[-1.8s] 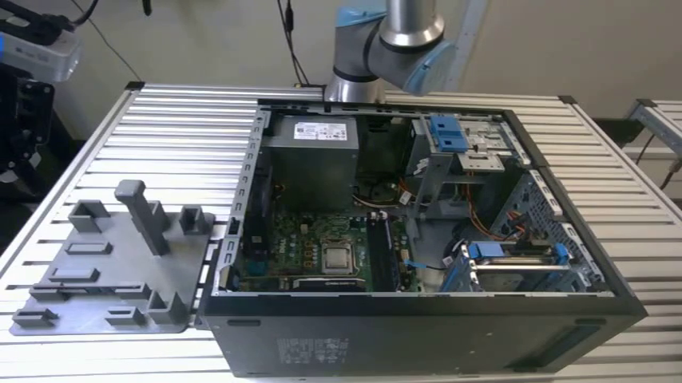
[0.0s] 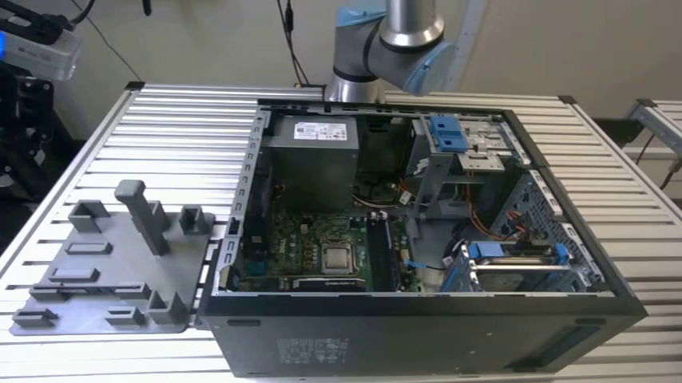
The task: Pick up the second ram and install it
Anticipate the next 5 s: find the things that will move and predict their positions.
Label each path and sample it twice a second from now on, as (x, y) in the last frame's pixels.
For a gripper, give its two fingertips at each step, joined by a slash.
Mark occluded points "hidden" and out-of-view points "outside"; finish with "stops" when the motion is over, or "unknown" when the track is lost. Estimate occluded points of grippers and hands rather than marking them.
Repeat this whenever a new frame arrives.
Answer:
gripper: (35, 193)/(27, 200) (41, 187)/(20, 205) (42, 186)/(18, 206) (42, 186)/(19, 206) (44, 189)/(21, 209) (45, 191)/(24, 212) (45, 192)/(25, 213) (48, 196)/(28, 216) (52, 200)/(32, 221) (55, 204)/(36, 225) (58, 208)/(39, 228)

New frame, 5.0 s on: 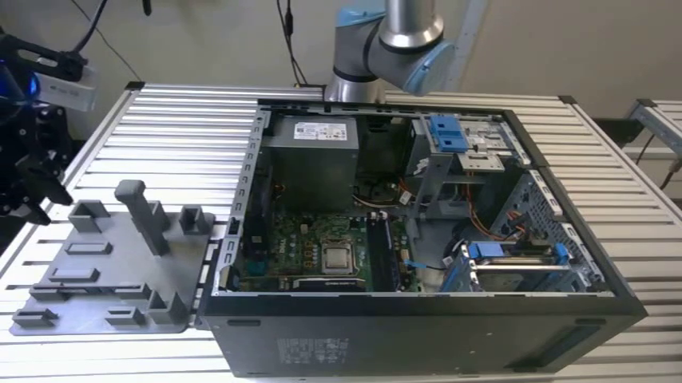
gripper: (58, 208)/(39, 228) (60, 212)/(42, 232) (63, 215)/(45, 235) (66, 218)/(48, 238) (68, 221)/(51, 241) (70, 224)/(53, 244) (73, 227)/(56, 247) (75, 229)/(58, 249) (77, 232)/(60, 252) stops

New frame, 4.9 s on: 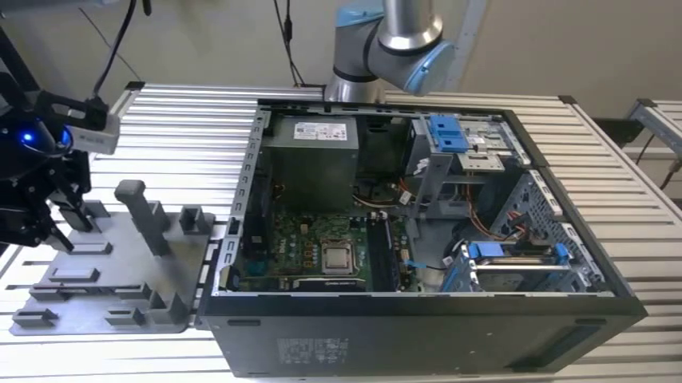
gripper: (79, 235)/(63, 255) (80, 236)/(64, 256) (81, 237)/(65, 257) (81, 238)/(66, 257) (82, 239)/(67, 258) (84, 241)/(68, 260) (85, 243)/(70, 262) (87, 245)/(72, 265) (89, 247)/(74, 267) (91, 250)/(76, 269) (92, 252)/(78, 271)

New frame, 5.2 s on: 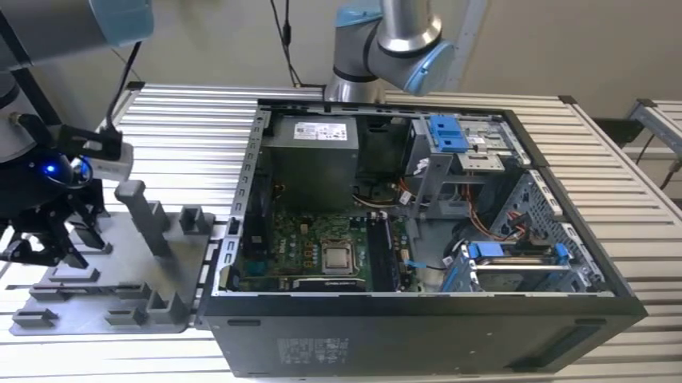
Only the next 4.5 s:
gripper: (93, 252)/(79, 271) (94, 254)/(80, 273) (91, 255)/(77, 275) (89, 257)/(76, 276) (85, 258)/(73, 278) (85, 260)/(74, 279) (83, 263)/(74, 283) (83, 267)/(73, 286) (82, 271)/(74, 290) (83, 275)/(75, 294)

